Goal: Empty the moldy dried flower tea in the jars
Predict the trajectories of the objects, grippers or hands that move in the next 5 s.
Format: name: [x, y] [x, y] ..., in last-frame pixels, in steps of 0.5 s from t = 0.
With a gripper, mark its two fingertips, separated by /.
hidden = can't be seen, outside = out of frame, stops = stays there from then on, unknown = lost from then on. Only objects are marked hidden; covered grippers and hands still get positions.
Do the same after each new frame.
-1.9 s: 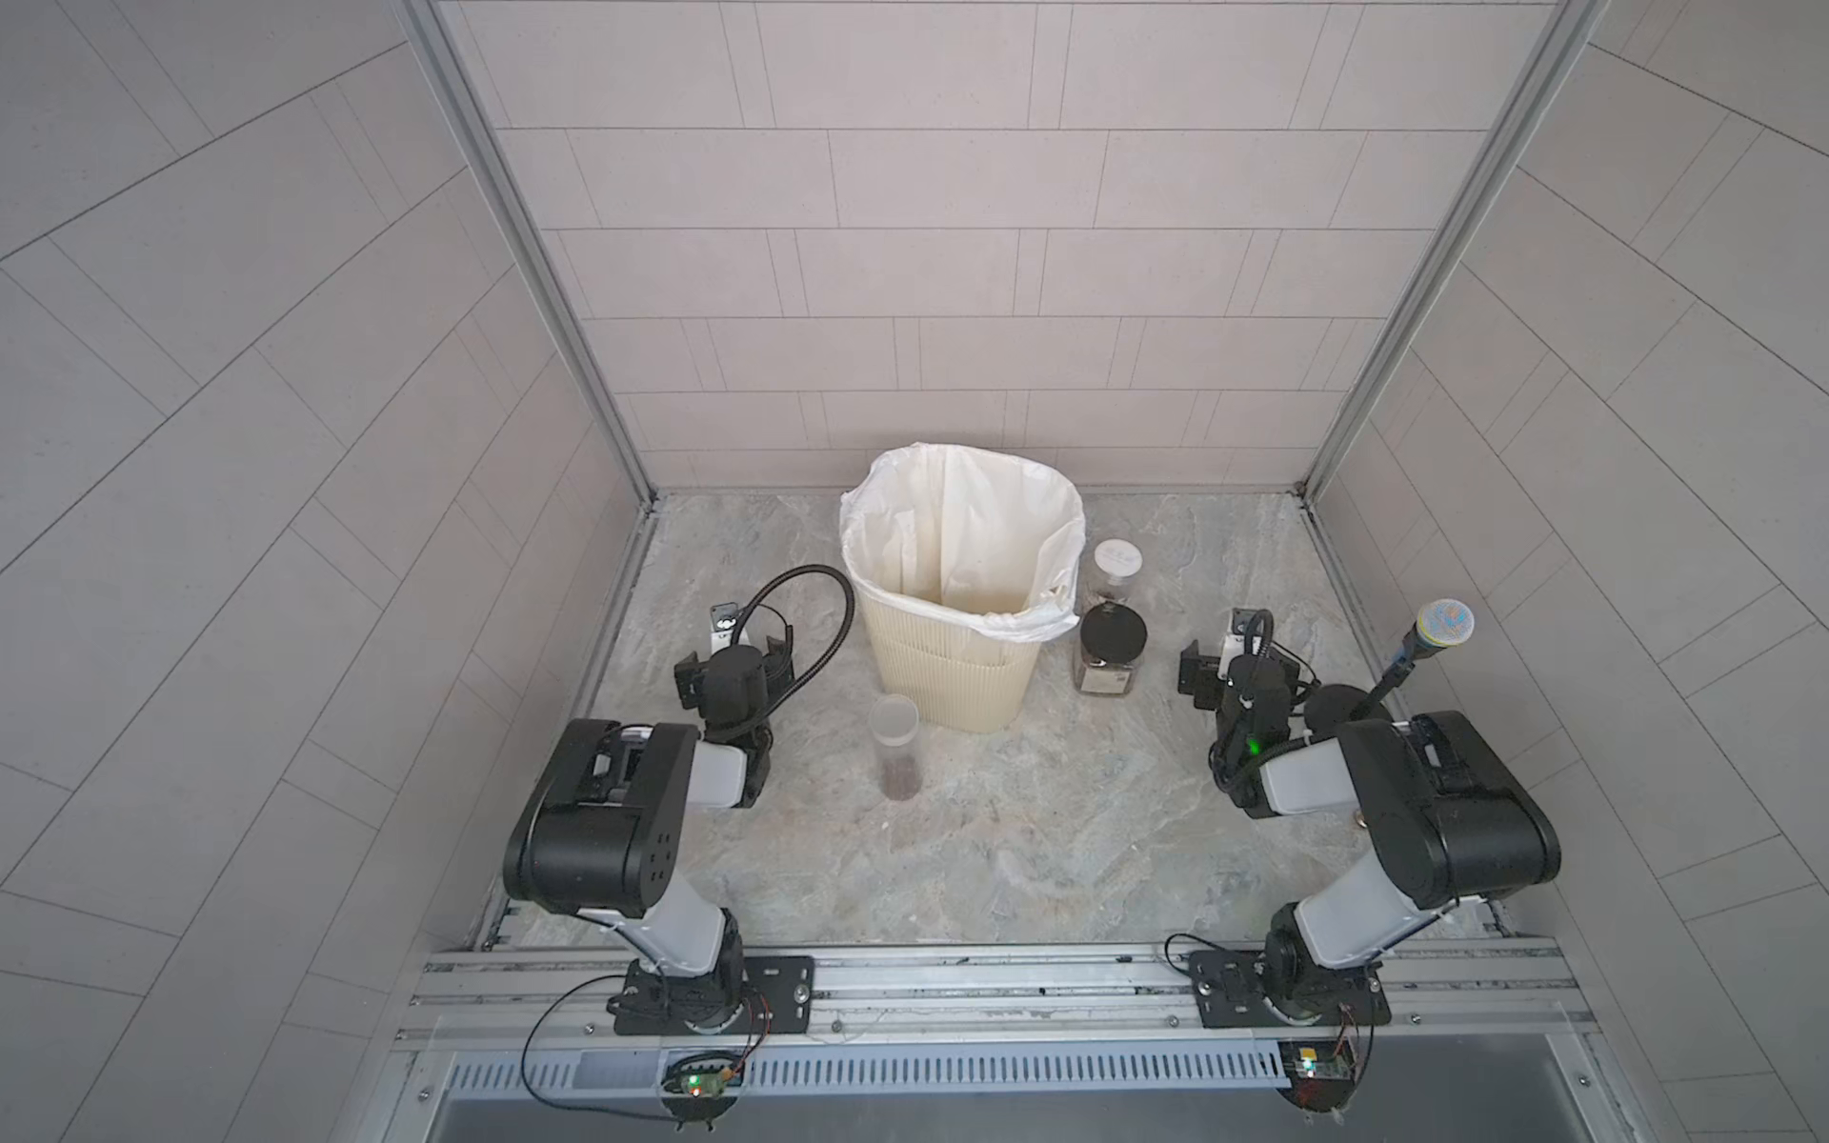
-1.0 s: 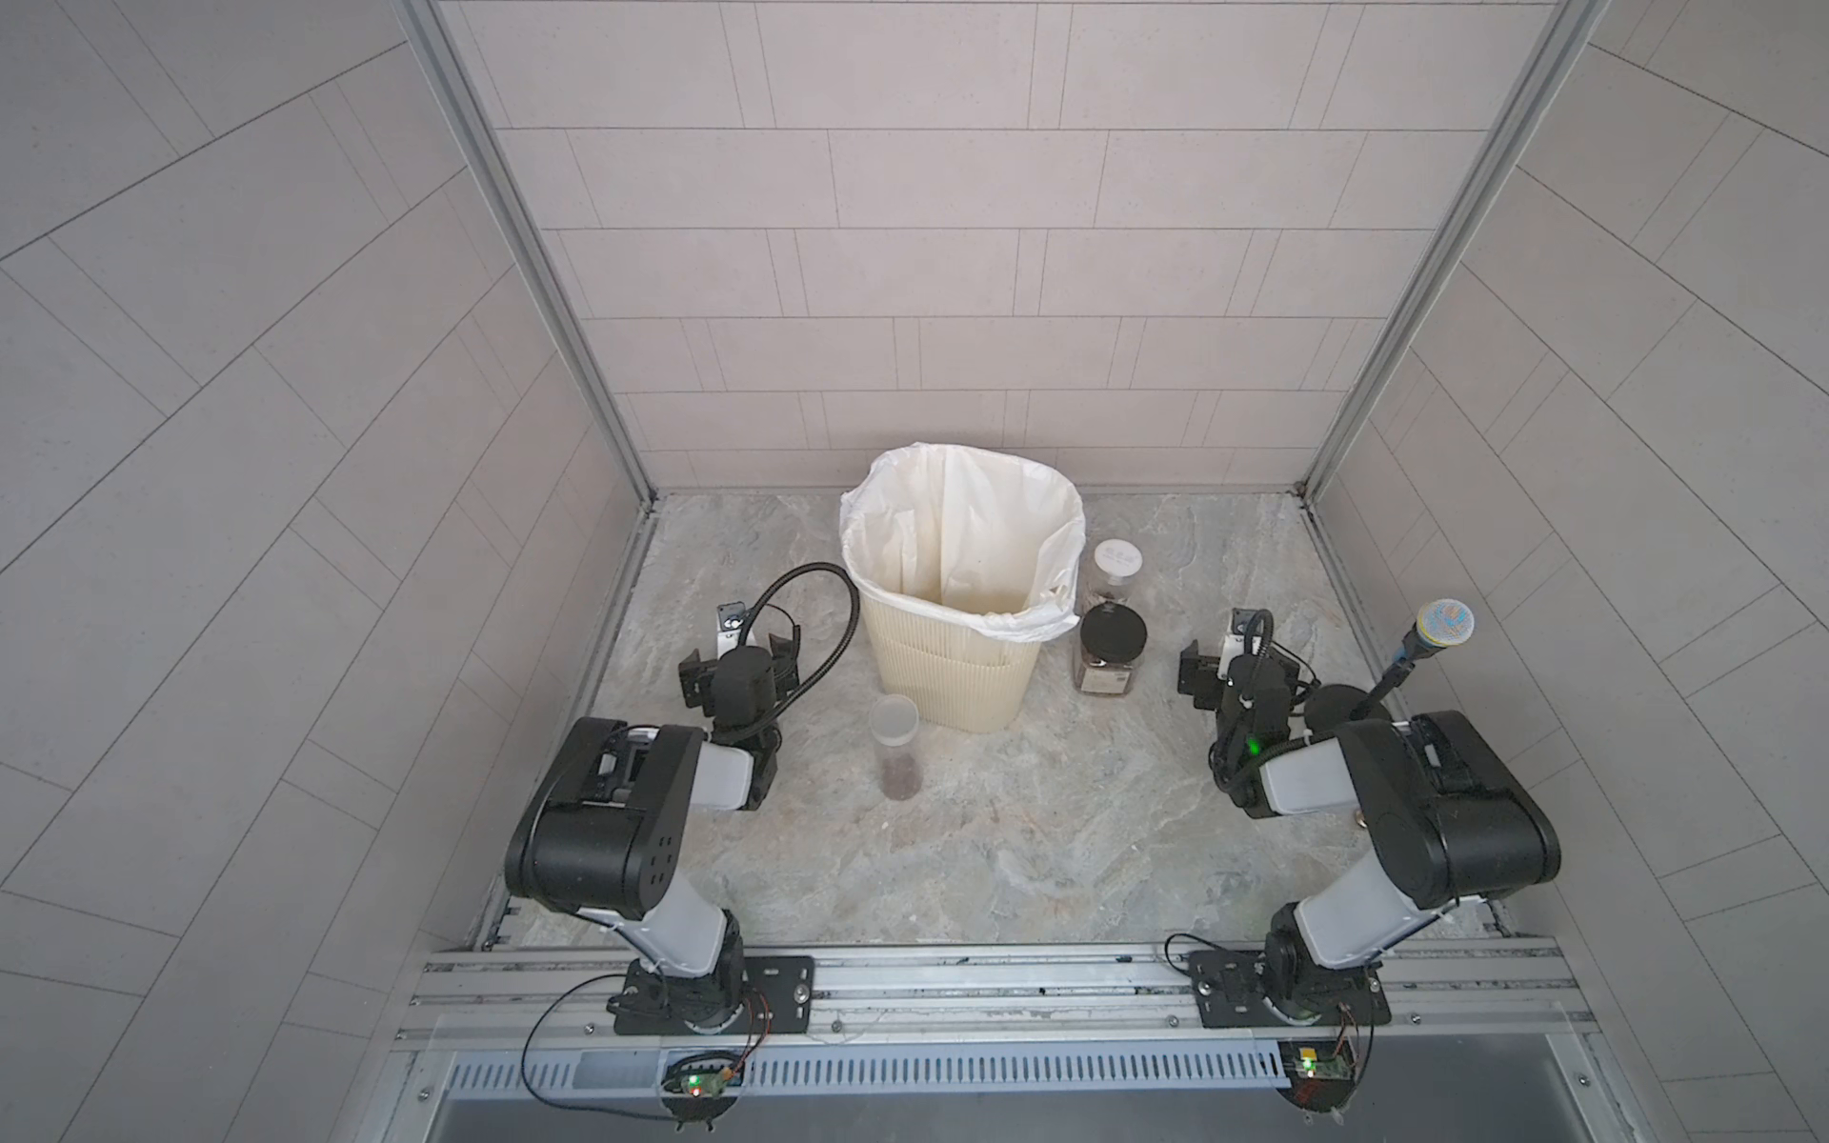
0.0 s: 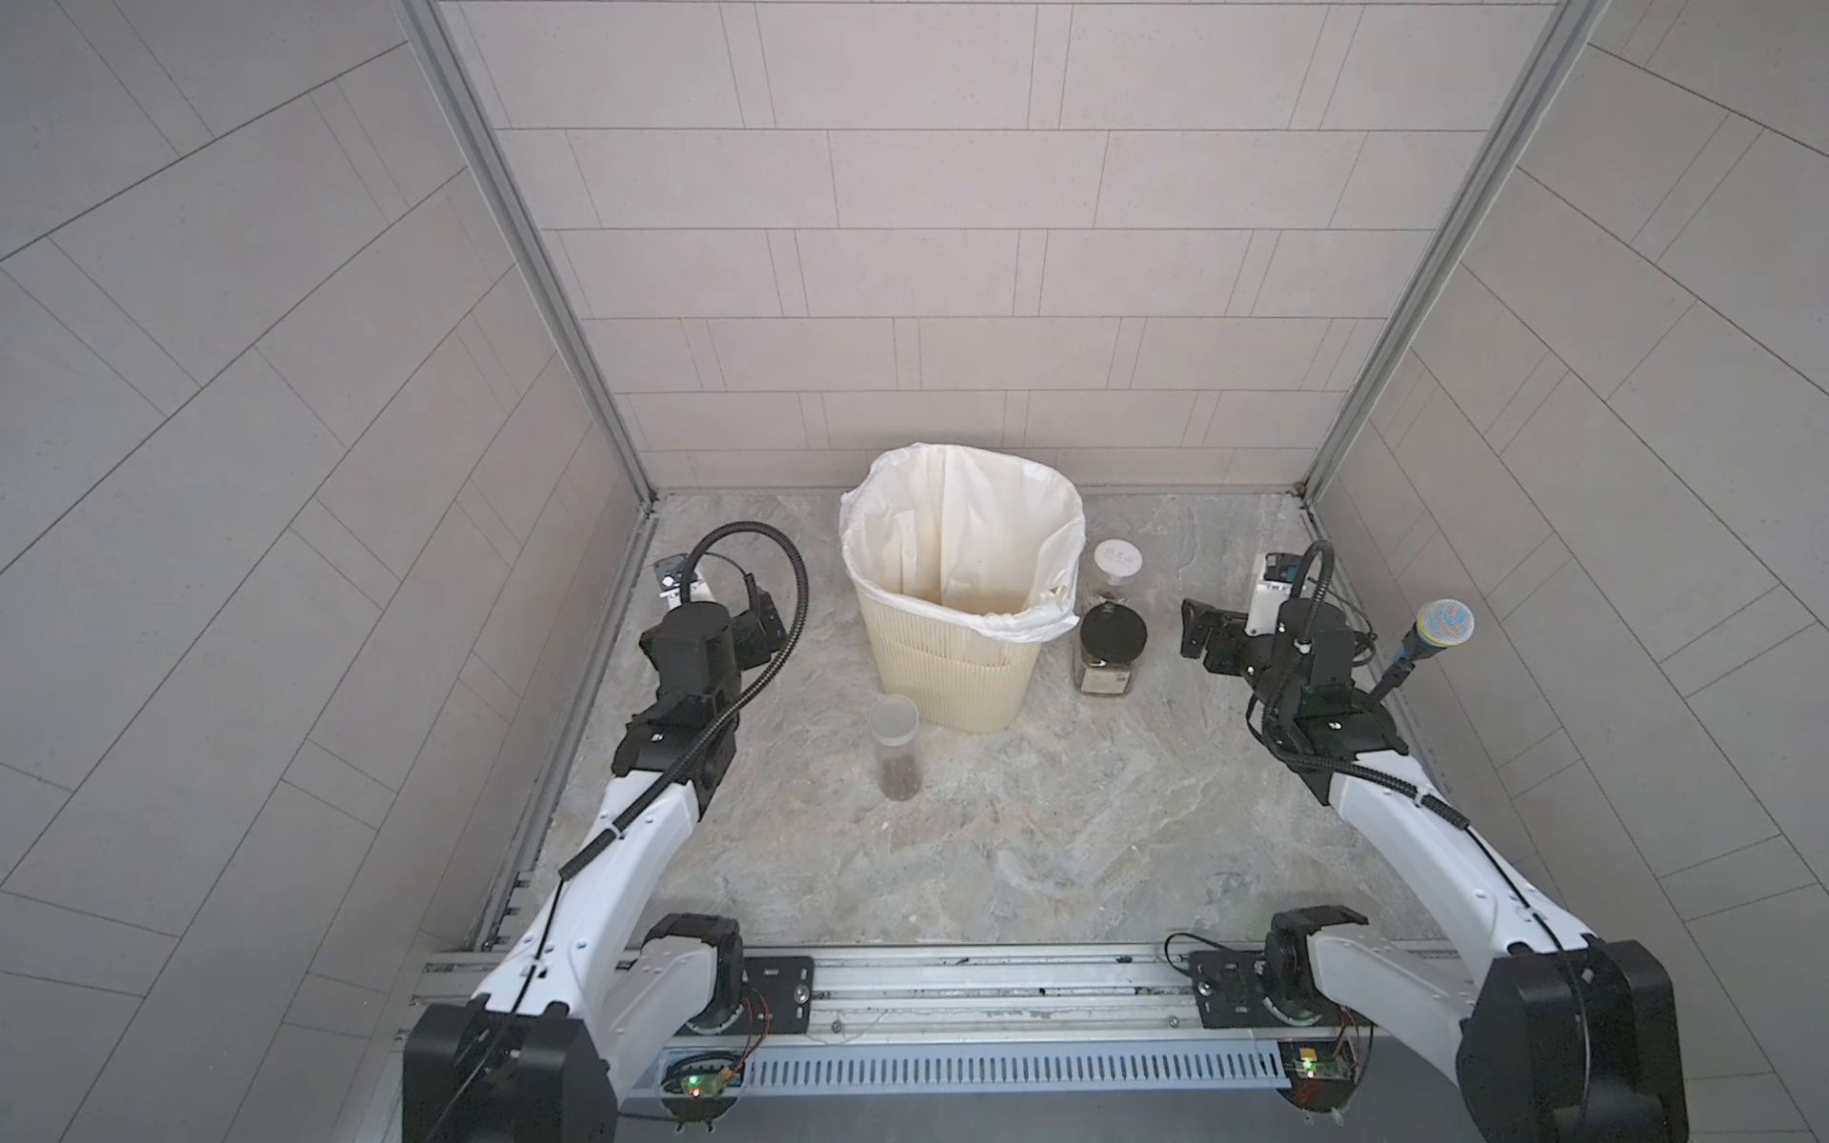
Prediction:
tall clear plastic jar: [897, 749] [900, 749] [902, 749] [903, 749] [903, 751] [906, 752] [958, 752] [1045, 746] [1044, 766] [1035, 774] [1030, 773]
translucent jar lid: [895, 717] [899, 717] [904, 717] [906, 717] [906, 717] [909, 717] [968, 712] [1067, 698] stops
left gripper: [652, 620]/[749, 577] [741, 681]/[789, 639] [830, 742]/[830, 701] [864, 767]/[846, 728] [862, 768]/[846, 732] [861, 768]/[847, 734] [903, 749]/[869, 726] [993, 755]/[942, 725] [1046, 791]/[1007, 746] [1066, 796]/[1039, 753] [1063, 785]/[1041, 750]
right gripper: [1186, 603]/[1275, 620] [1091, 680]/[1169, 670] [995, 758]/[1063, 720] [935, 779]/[997, 736] [898, 762]/[959, 729] [872, 749]/[930, 723] [932, 738]/[985, 716] [1033, 711]/[1085, 696] stops

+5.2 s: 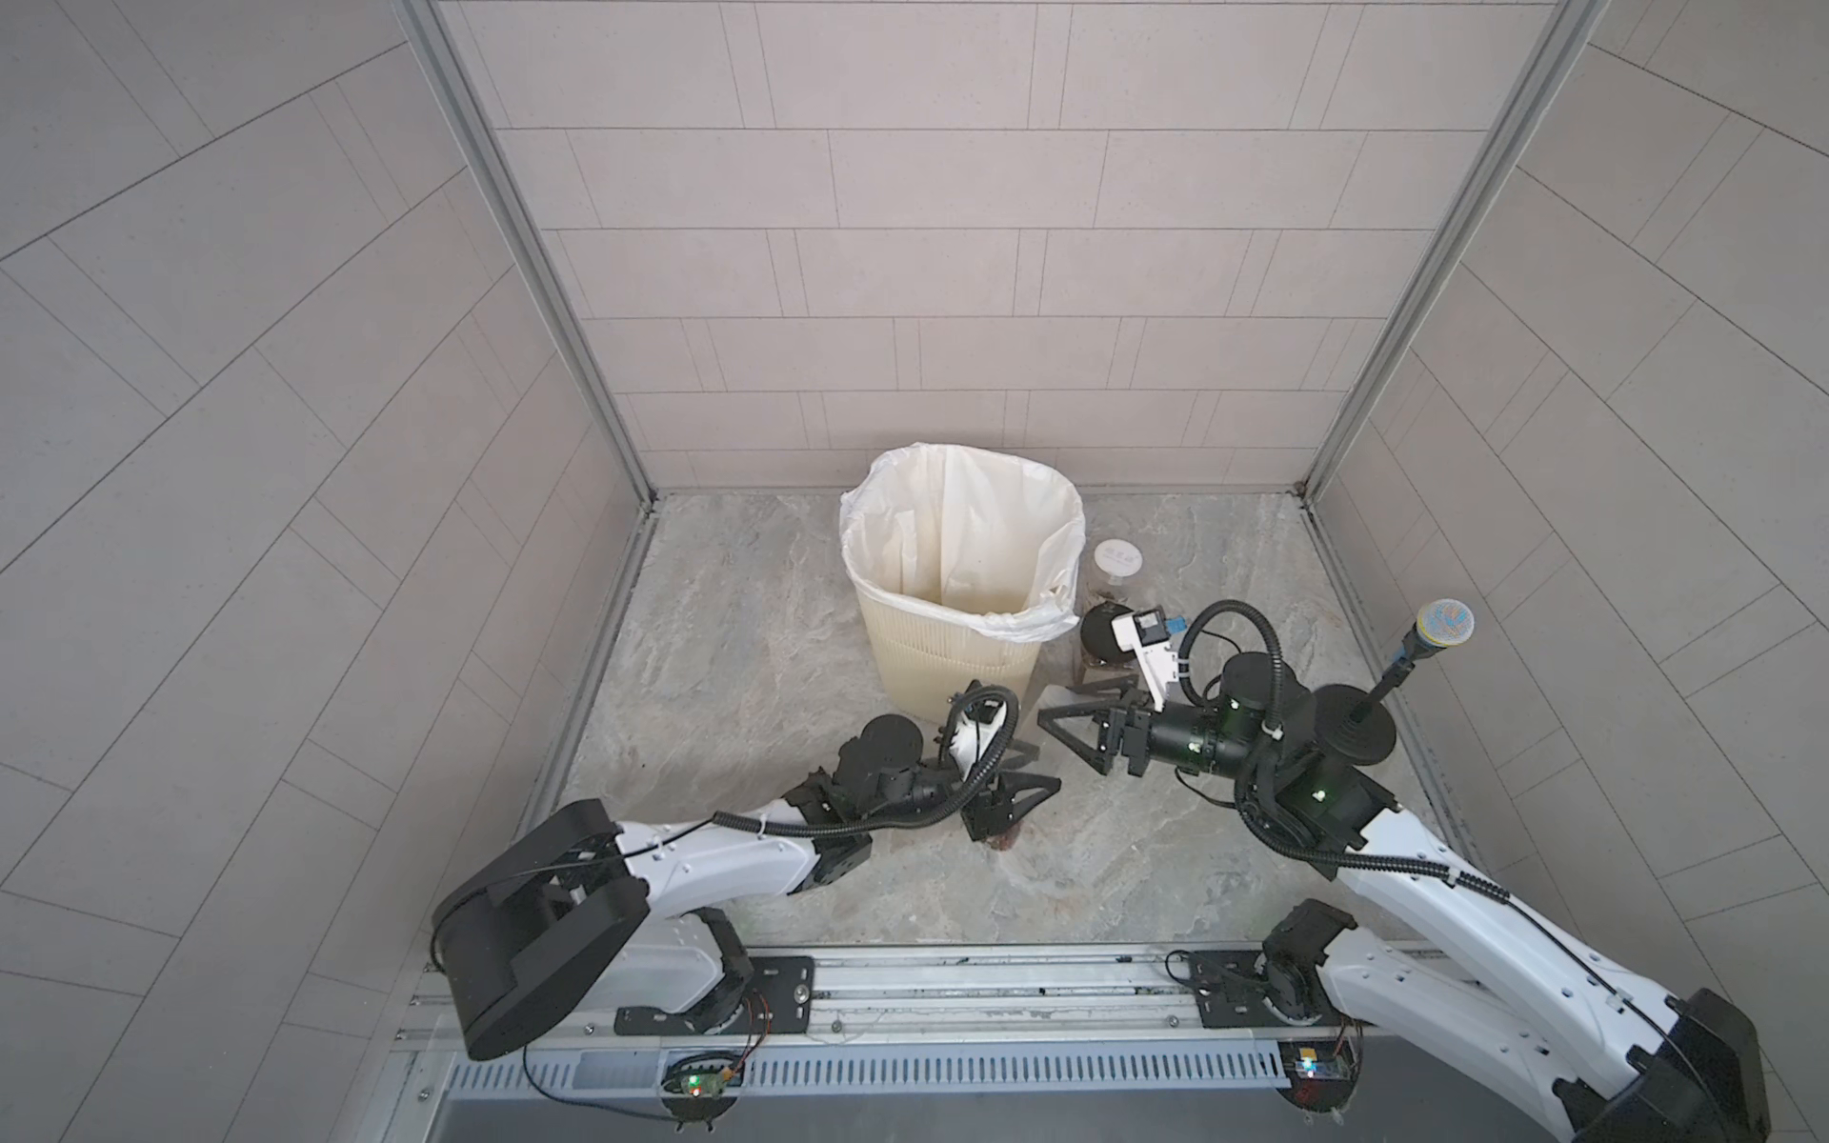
tall clear plastic jar: [1029, 772] [1020, 769] [1017, 770] [1008, 773] [997, 777] stops
translucent jar lid: [1060, 706] [1052, 706] [1050, 707] [1048, 715] [1046, 726] [1048, 736] [1047, 747] [1048, 756] [1056, 762] [1057, 753] [1051, 737]
left gripper: [1060, 783]/[1040, 749] [1052, 780]/[1029, 746] [1052, 783]/[1030, 749] [1043, 788]/[1020, 752] [1029, 791]/[1001, 752] [1019, 796]/[990, 754] [1015, 802]/[989, 759] [1012, 810]/[991, 765] [1014, 814]/[994, 766] [1020, 805]/[994, 760] [1020, 797]/[991, 754]
right gripper: [1037, 714]/[1080, 700] [1040, 714]/[1077, 694] [1043, 719]/[1076, 696] [1046, 717]/[1075, 693] [1051, 708]/[1075, 687] [1044, 743]/[1067, 715] [1041, 760]/[1061, 729] [1043, 778]/[1058, 734] [1057, 794]/[1071, 737] [1065, 789]/[1071, 722] [1046, 757]/[1066, 712]

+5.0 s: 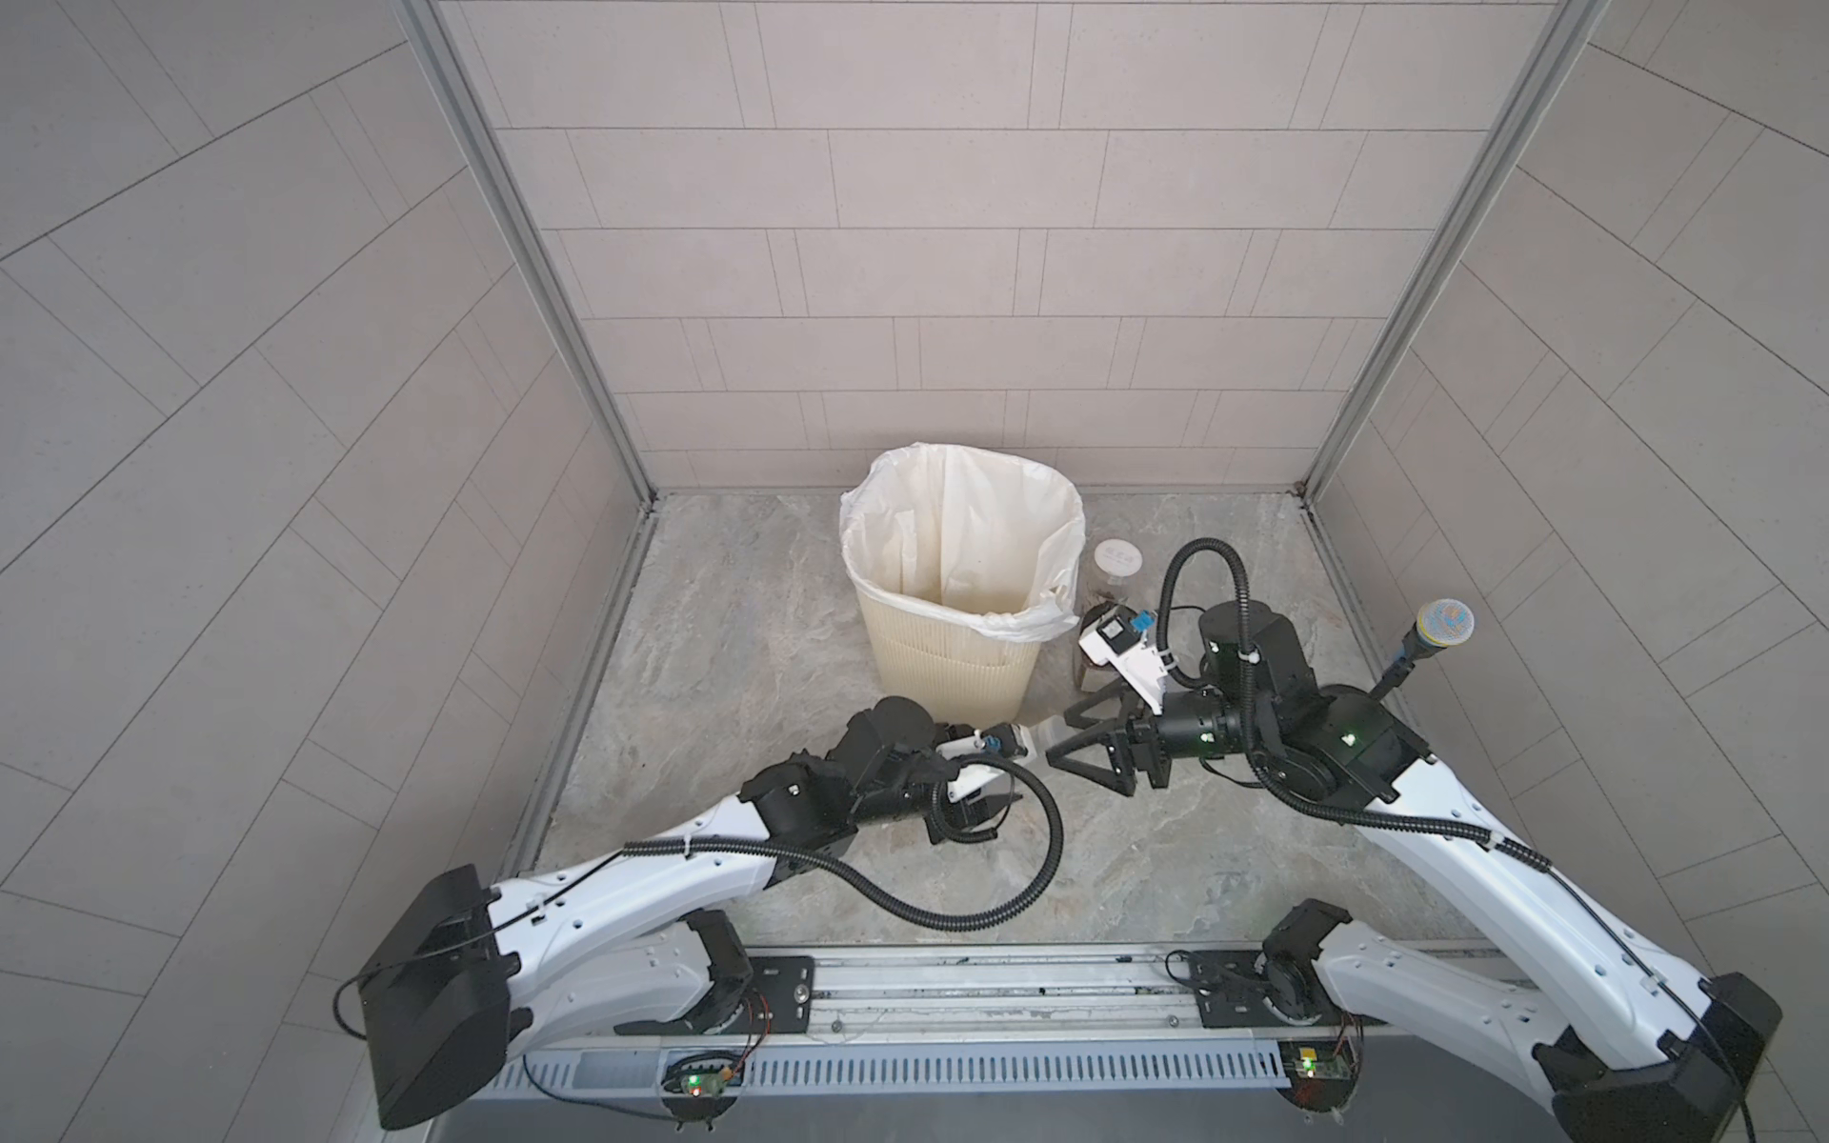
tall clear plastic jar: [994, 780] [991, 780] [989, 780] [981, 777] [969, 771] [962, 762] [963, 754] [955, 753] [954, 754] [968, 752] [994, 728]
translucent jar lid: [1052, 737] [1048, 735] [1043, 737] [1043, 740] [1068, 713] [1152, 687] [1190, 683] [1178, 699] stops
left gripper: [1020, 797]/[992, 754] [1017, 795]/[988, 754] [1015, 797]/[986, 754] [1009, 800]/[981, 754] [1004, 791]/[973, 750] [999, 776]/[965, 740] [1000, 764]/[965, 730] [991, 760]/[957, 727] [991, 761]/[956, 729] [1007, 762]/[971, 731] [1032, 740]/[995, 710]
right gripper: [1046, 757]/[1066, 712] [1042, 749]/[1063, 720] [1038, 754]/[1058, 723] [1043, 768]/[1052, 718] [1059, 740]/[1076, 688] [1134, 683]/[1169, 674] [1174, 686]/[1202, 666] [1164, 712]/[1184, 674] [1162, 694]/[1189, 668] [1171, 662]/[1209, 656] [1171, 613]/[1211, 621]

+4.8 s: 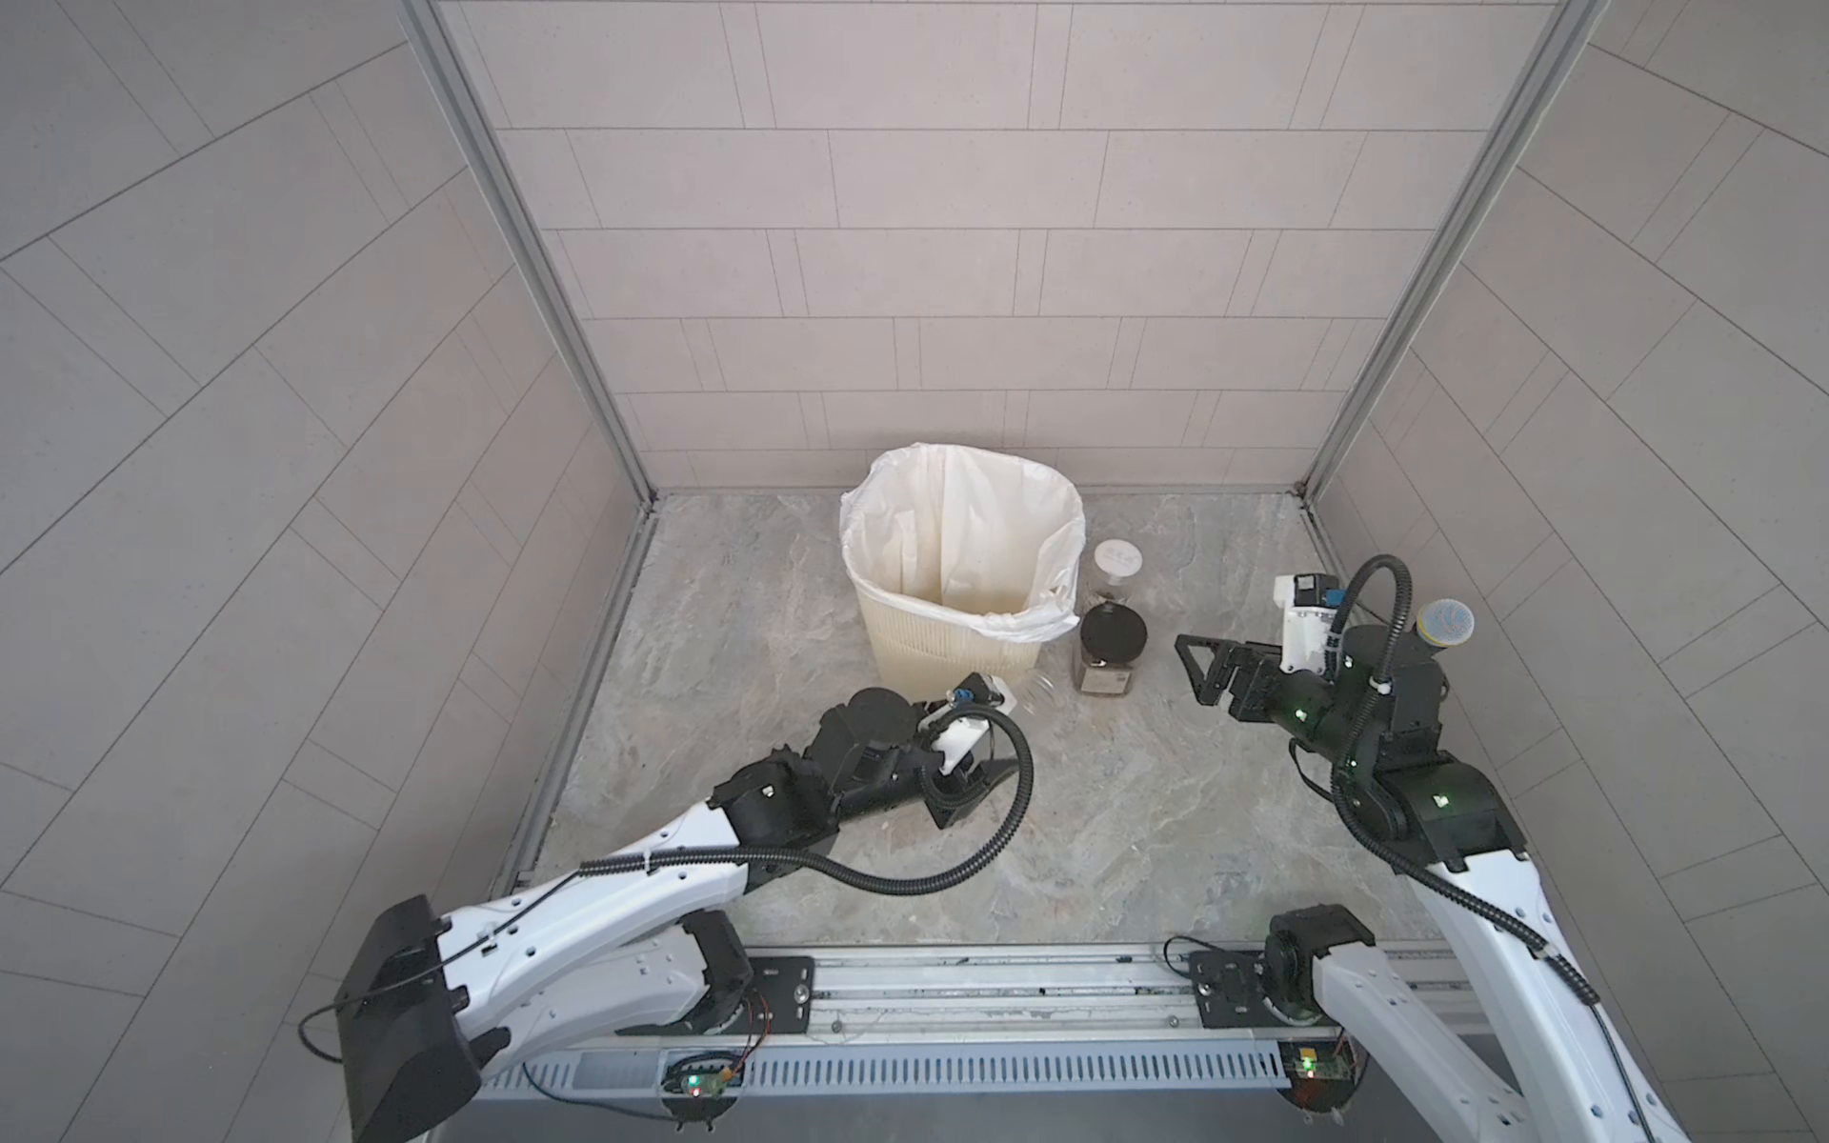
tall clear plastic jar: [977, 752] [1028, 682] [1029, 623] [1037, 606] [1036, 591] [1031, 572] [1046, 542] [1105, 532] [1137, 537] [1112, 537] [1089, 523]
left gripper: [1017, 763]/[980, 732] [1062, 696]/[1025, 666] [1069, 623]/[1029, 603] [1077, 610]/[1037, 588] [1074, 594]/[1035, 575] [1072, 577]/[1028, 560] [1036, 545]/[989, 530] [972, 507]/[926, 501] [977, 477]/[934, 466] [1005, 497]/[972, 478] [1003, 500]/[980, 471]
right gripper: [1178, 640]/[1223, 649] [1157, 558]/[1186, 565] [1117, 531]/[1140, 534] [1047, 551]/[1078, 541] [1014, 544]/[1050, 530] [1005, 520]/[1044, 506] [1023, 485]/[1063, 473] [1062, 488]/[1102, 467] [1086, 526]/[1123, 489] [1058, 538]/[1093, 494] [1037, 543]/[1069, 494]

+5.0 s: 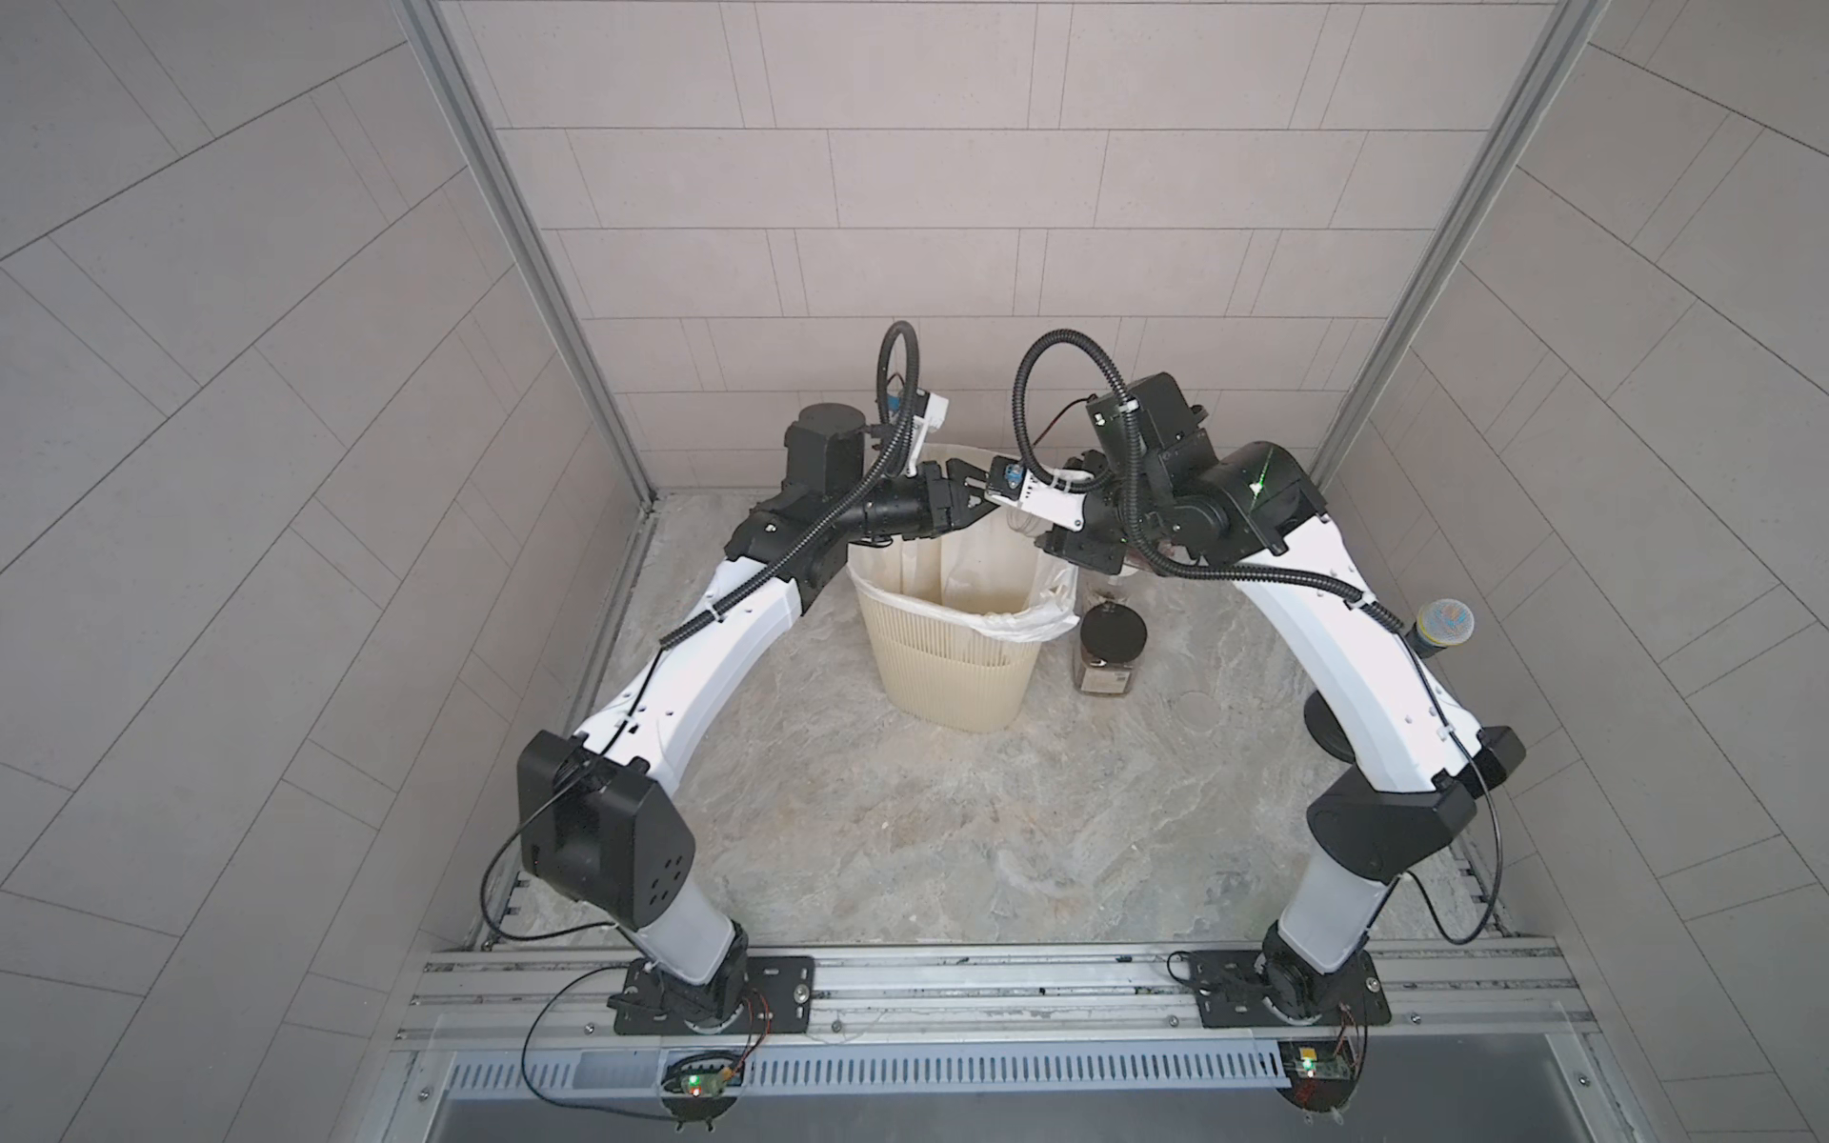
tall clear plastic jar: [1089, 523] [1080, 520] [1072, 517] [1072, 512] [1070, 508] [1067, 507] [1065, 508] [1063, 505] [1067, 501] [1086, 489] [1075, 486]
left gripper: [1003, 500]/[980, 471] [1009, 510]/[986, 483] [1015, 520]/[992, 494] [1015, 515]/[994, 494] [1013, 509]/[993, 489] [1010, 507]/[992, 487] [1009, 505]/[991, 488] [1009, 502]/[989, 483] [1008, 499]/[986, 481] [1003, 494]/[972, 472] [946, 503]/[918, 477]
right gripper: [1037, 543]/[1069, 494] [1030, 547]/[1062, 493] [1023, 551]/[1055, 491] [1030, 561]/[1071, 482] [1089, 489]/[1126, 501] [1121, 479]/[1150, 532] [1118, 477]/[1132, 541] [1098, 462]/[1097, 530] [1102, 456]/[1100, 520] [1112, 451]/[1115, 503] [1072, 437]/[1092, 483]

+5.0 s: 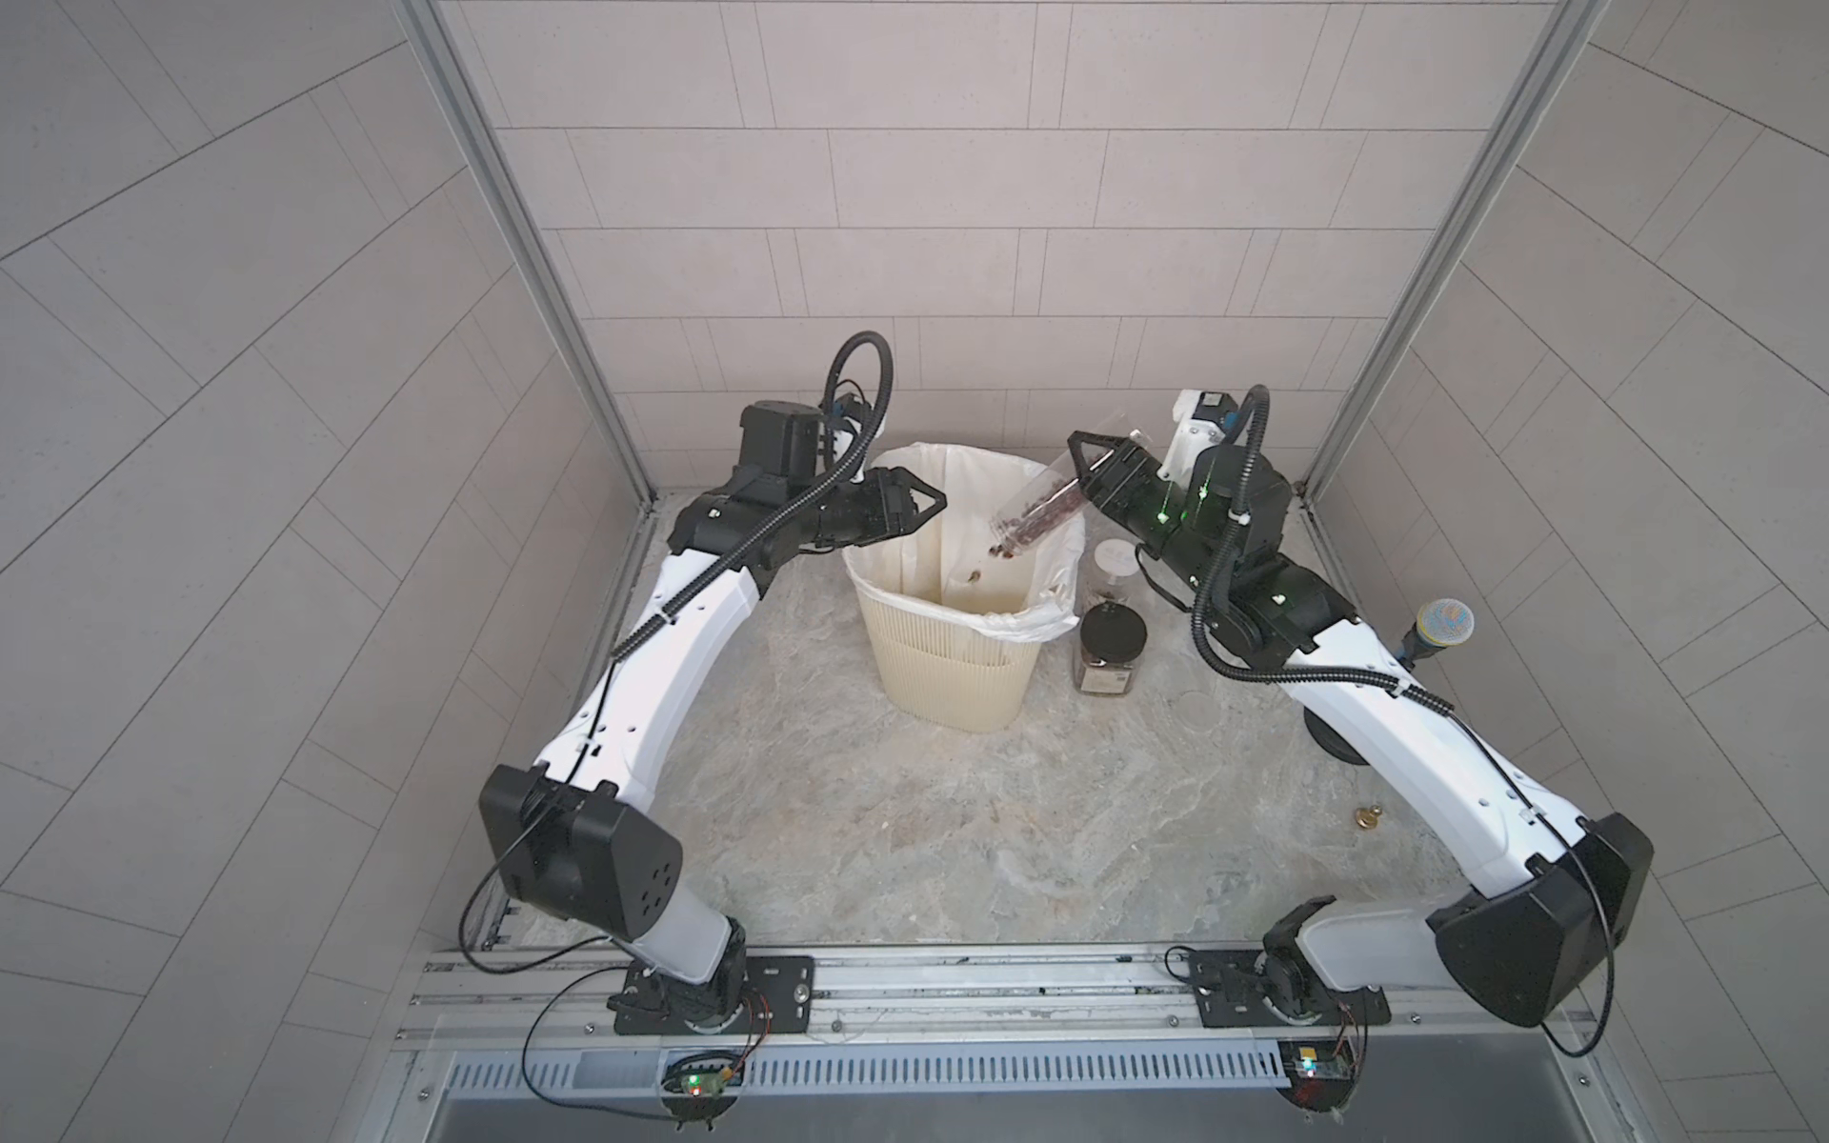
tall clear plastic jar: [1075, 486] [1046, 489] [1009, 480] [988, 469] [989, 463] [1015, 456] [1020, 431] [1017, 422] [1012, 431] [999, 430] [985, 429]
left gripper: [946, 503]/[917, 477] [912, 514]/[883, 491] [910, 513]/[881, 491] [908, 509]/[879, 489] [906, 503]/[877, 483] [936, 503]/[908, 483] [969, 492]/[936, 476] [969, 470]/[932, 458] [970, 461]/[930, 450] [963, 453]/[924, 443] [956, 445]/[918, 436]
right gripper: [1072, 437]/[1092, 483] [1003, 460]/[1040, 477] [971, 451]/[1010, 465] [956, 438]/[997, 449] [961, 431]/[1003, 442] [1003, 413]/[1034, 448] [1033, 380]/[1053, 423] [1036, 372]/[1056, 414] [1035, 385]/[1052, 425] [1054, 380]/[1070, 423] [1072, 375]/[1087, 421]

